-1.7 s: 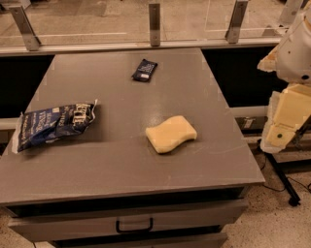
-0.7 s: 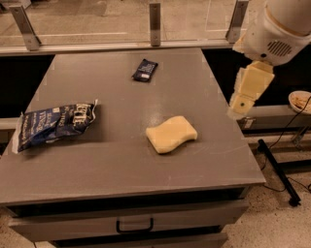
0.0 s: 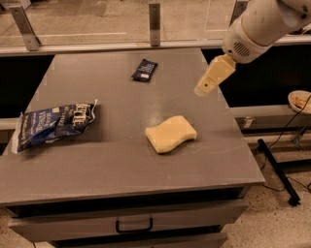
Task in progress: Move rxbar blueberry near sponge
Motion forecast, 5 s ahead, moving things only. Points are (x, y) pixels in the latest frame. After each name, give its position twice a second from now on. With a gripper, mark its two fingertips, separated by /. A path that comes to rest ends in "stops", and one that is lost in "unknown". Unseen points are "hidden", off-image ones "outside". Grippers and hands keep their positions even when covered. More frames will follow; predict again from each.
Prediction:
robot gripper with yellow fingers: (198, 93)/(224, 46) (191, 86)/(216, 42) (184, 79)/(209, 39) (170, 67)/(199, 31) (155, 58)/(186, 23) (145, 58)/(174, 23) (141, 62)/(168, 28) (139, 65)/(164, 31) (138, 66)/(163, 33) (138, 68)/(163, 37) (136, 71)/(160, 42)

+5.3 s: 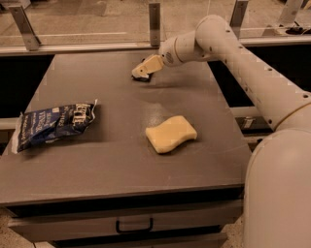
small dark blue rxbar: (145, 70) (145, 70) (145, 70) (145, 70) (144, 70) (145, 69) (149, 66) (157, 68) (166, 81) (181, 98) (194, 104)
robot gripper with yellow fingers: (134, 74)/(157, 46) (131, 77)/(154, 49) (128, 78)/(151, 51) (128, 79)/(149, 54) (129, 76)/(144, 57) (131, 72)/(142, 58) (135, 67)/(145, 54) (143, 68)/(154, 54) (151, 82)/(163, 66) (165, 100)/(177, 82) (178, 106)/(190, 86)

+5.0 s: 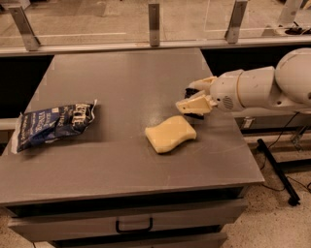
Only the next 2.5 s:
small dark blue rxbar: (194, 104) (193, 104) (190, 106) (190, 108) (190, 110) (190, 111)
robot gripper with yellow fingers: (178, 106)/(190, 86) (176, 106)/(188, 86) (174, 108)/(186, 87) (179, 107)/(199, 75) (184, 105)/(211, 63) (188, 104)/(219, 55)

